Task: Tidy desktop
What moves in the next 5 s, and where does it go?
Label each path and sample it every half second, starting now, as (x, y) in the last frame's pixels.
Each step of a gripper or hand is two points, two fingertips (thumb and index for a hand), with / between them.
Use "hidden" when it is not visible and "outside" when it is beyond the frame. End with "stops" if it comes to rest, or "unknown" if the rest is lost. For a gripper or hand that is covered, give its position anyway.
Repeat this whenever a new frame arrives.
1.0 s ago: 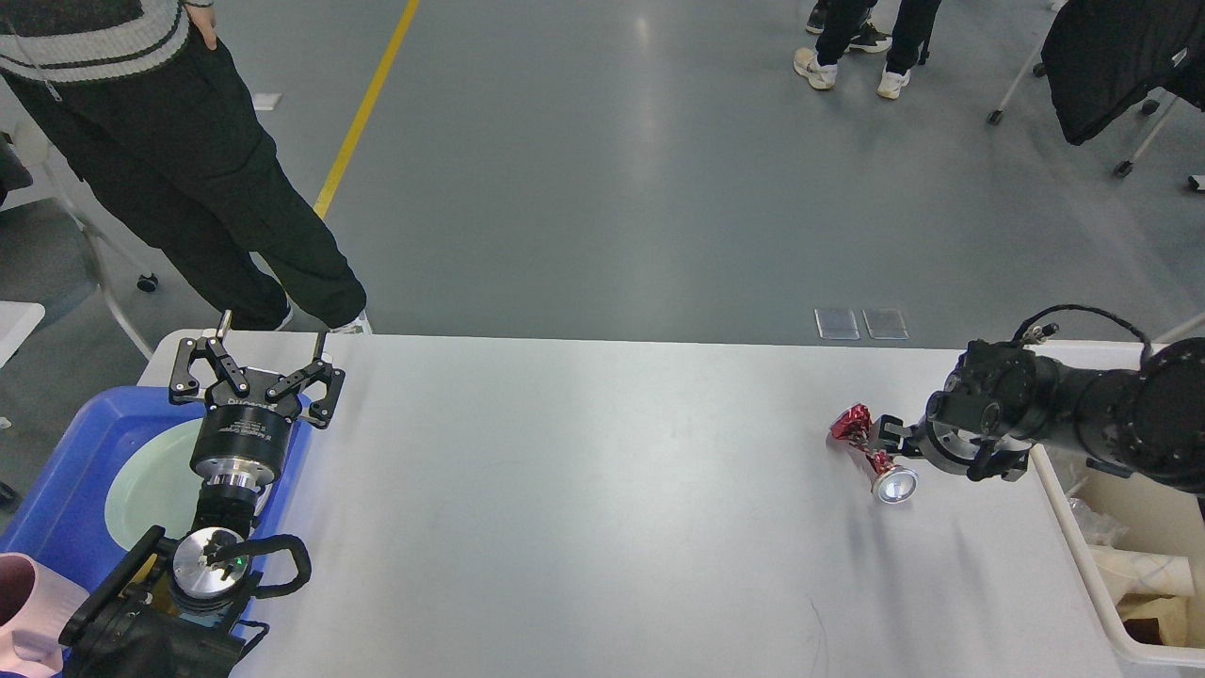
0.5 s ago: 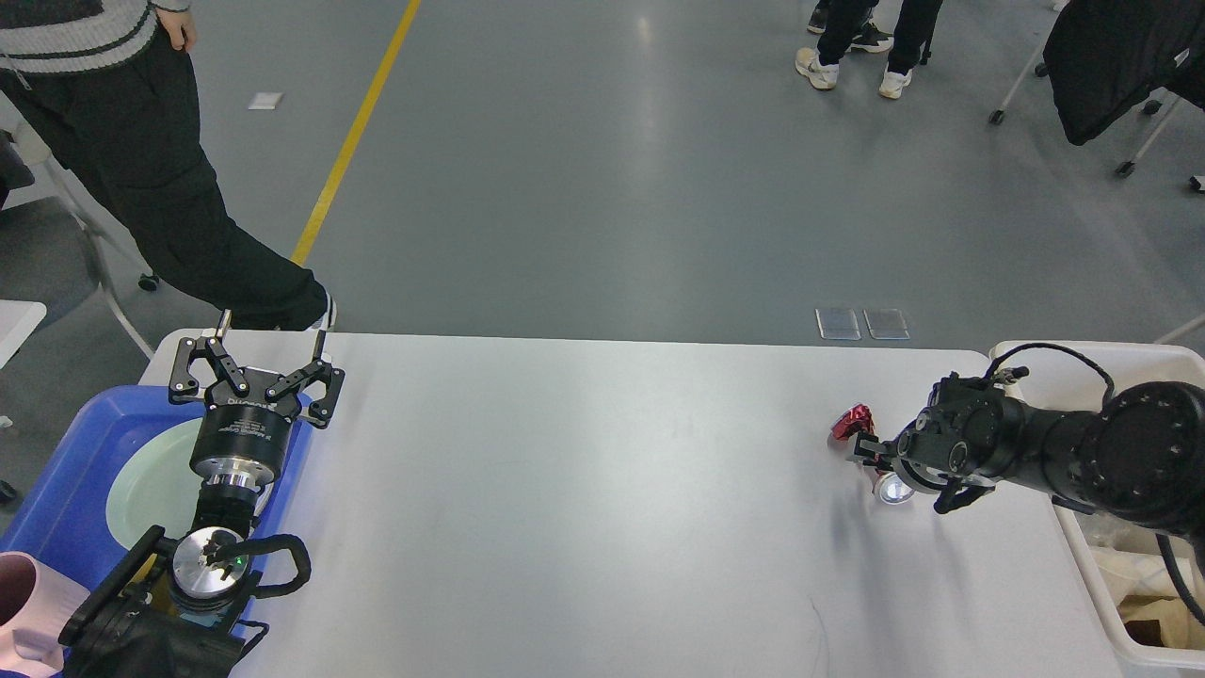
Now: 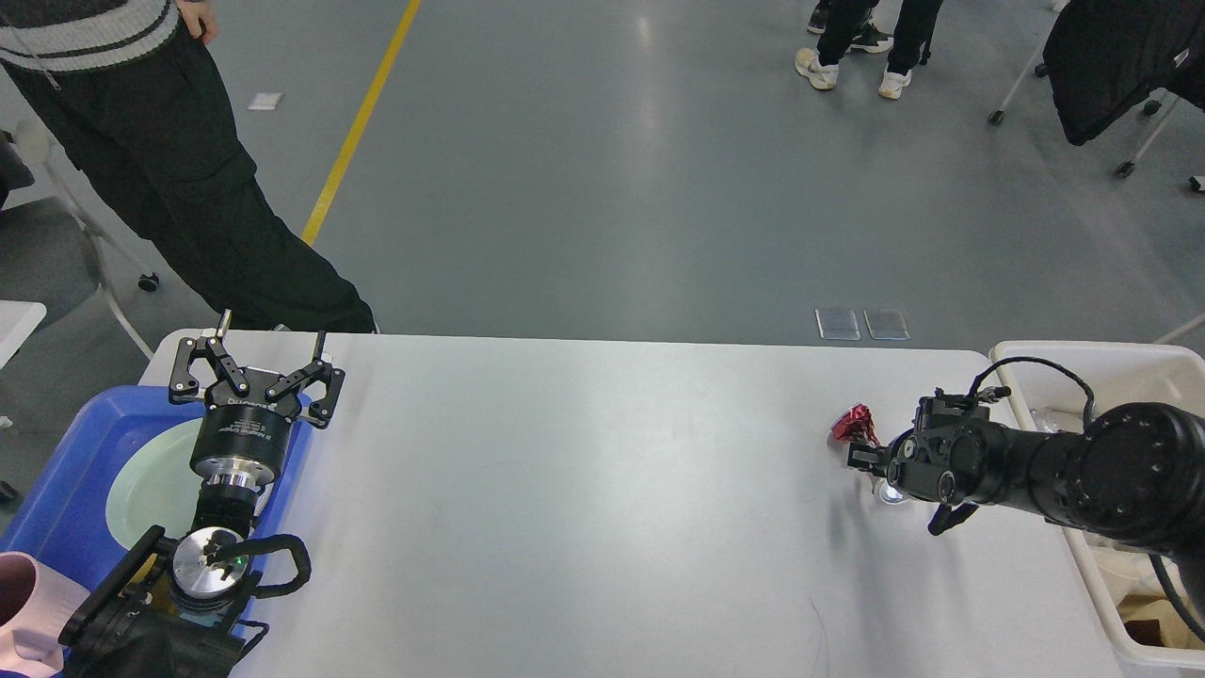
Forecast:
crushed red can: (872, 454) (872, 454) (873, 452) (879, 442) (876, 402) (874, 363) (872, 352) (1061, 347) (1194, 423) (1169, 500) (1158, 514)
hand on the right: (196, 34)/(207, 45) (288, 56)/(295, 69) (366, 134)/(381, 151) (334, 151)/(348, 168) (218, 156)/(234, 174) (104, 162)/(123, 181) (134, 151)/(154, 169) (143, 153)/(162, 169) (130, 160)/(151, 177) (138, 154)/(157, 172) (143, 151)/(162, 168)
robot's right gripper: (863, 465)/(931, 477) (869, 473)/(917, 484) (892, 494)/(892, 494) (899, 484)/(899, 484) (921, 432)/(921, 432) (911, 424)/(911, 424) (911, 411)/(911, 411) (1090, 410)/(1090, 410) outside (1197, 558)/(1197, 558) (1150, 537)/outside

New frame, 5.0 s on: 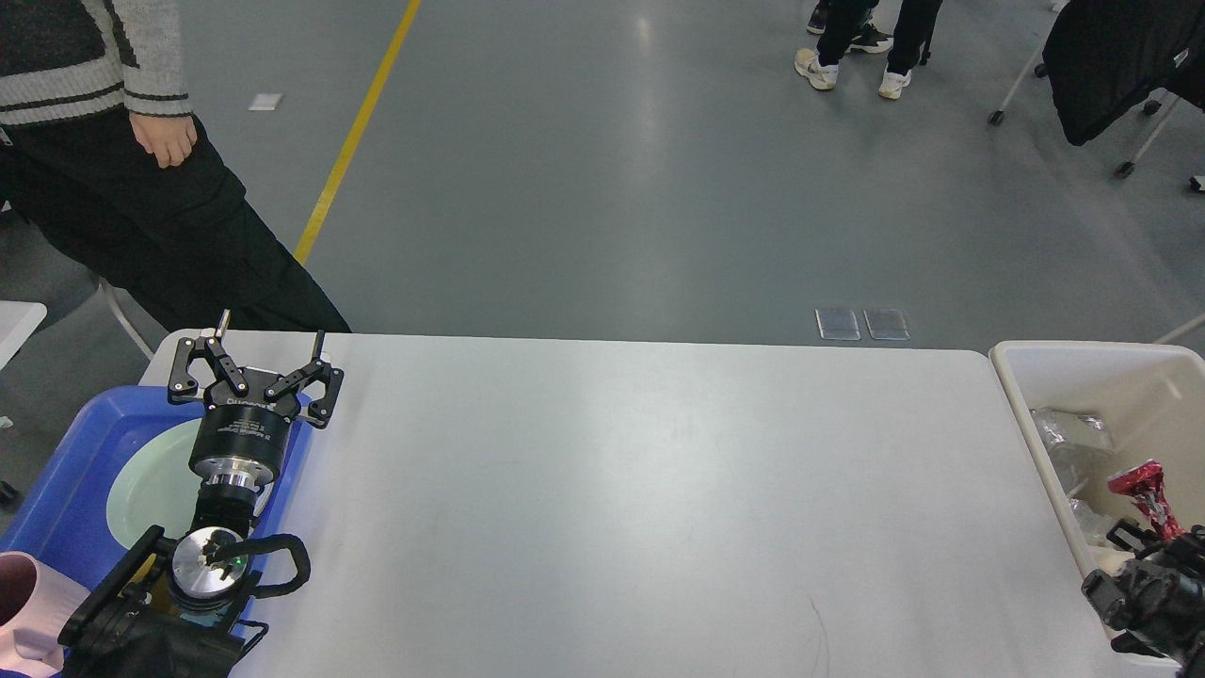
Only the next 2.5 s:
hand on the right: (143, 151)/(162, 168) (143, 153)/(162, 169) (139, 153)/(158, 169) outside (188, 147)/(209, 165) (186, 150)/(206, 163)
robot's right gripper: (1151, 537)/outside (1148, 536)/outside (1102, 416)/(1155, 479) (1014, 257)/(966, 321) (988, 296)/(917, 339) (984, 285)/(913, 330)

